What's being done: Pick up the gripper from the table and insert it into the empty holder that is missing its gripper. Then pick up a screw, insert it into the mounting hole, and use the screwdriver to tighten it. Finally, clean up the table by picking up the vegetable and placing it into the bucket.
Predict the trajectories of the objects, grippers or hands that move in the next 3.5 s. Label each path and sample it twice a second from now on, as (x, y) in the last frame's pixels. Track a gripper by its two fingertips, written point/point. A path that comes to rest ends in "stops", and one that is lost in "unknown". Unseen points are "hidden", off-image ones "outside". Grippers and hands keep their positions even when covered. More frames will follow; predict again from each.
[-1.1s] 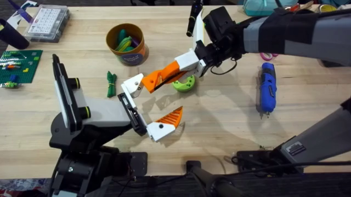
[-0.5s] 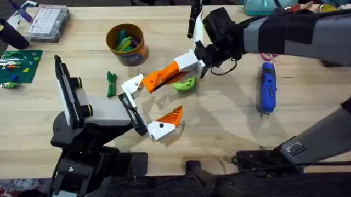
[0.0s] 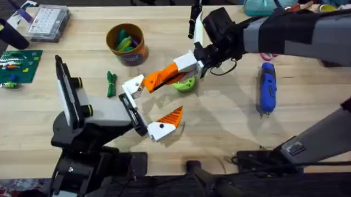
orange gripper finger: (159, 80) (157, 79) (155, 80) (151, 79) (147, 77) stops
left gripper: (183, 106)/(143, 76) (182, 104)/(141, 75) (182, 104)/(141, 75) (180, 100)/(138, 74) (177, 95)/(135, 73) stops
right gripper: (150, 90)/(152, 93) (147, 89)/(149, 92) (137, 93)/(140, 96) (130, 93)/(133, 96) (127, 92)/(130, 95) stops

